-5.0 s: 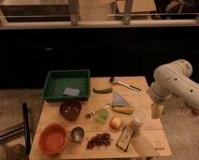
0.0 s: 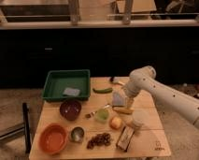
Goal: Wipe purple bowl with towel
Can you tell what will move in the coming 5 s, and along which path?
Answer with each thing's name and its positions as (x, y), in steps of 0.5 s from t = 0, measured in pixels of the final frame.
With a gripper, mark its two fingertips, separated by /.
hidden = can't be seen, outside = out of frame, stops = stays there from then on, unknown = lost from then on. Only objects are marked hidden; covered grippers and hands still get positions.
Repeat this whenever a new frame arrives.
robot's right gripper: (125, 107)/(121, 89) (127, 108)/(123, 90) (128, 109)/(123, 91) (128, 110)/(122, 93) (128, 107)/(119, 91) (126, 106)/(115, 90) (125, 104)/(113, 90) (124, 102)/(111, 90) (122, 103)/(109, 91) (122, 105)/(109, 93) (121, 105)/(112, 95)

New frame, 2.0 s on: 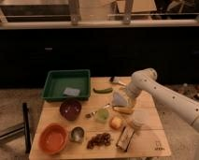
gray folded towel: (119, 100) (119, 100) (119, 100) (119, 100) (119, 100) (119, 100) (118, 100) (118, 99) (117, 98) (117, 97) (117, 96)
robot's right gripper: (128, 107)/(119, 91) (126, 106)/(115, 90) (125, 104)/(113, 90) (124, 102)/(111, 90) (122, 103)/(109, 91) (122, 105)/(109, 93) (121, 105)/(112, 95) (119, 101)/(116, 99) (121, 100)/(119, 99) (123, 99)/(121, 97) (124, 97)/(122, 95)

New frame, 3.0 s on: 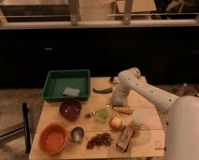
gray folded towel: (118, 100) (118, 99) (117, 98) (117, 97) (117, 96) (117, 95) (116, 94) (116, 93) (116, 92) (116, 91) (115, 90)
robot's right gripper: (121, 105)/(112, 95) (119, 101)/(116, 99) (121, 100)/(119, 99) (123, 99)/(121, 97) (124, 97)/(122, 95) (123, 96)/(121, 94) (122, 95)/(120, 94) (120, 96)/(118, 94) (120, 95)/(116, 93) (119, 95)/(115, 92) (116, 94)/(114, 92)

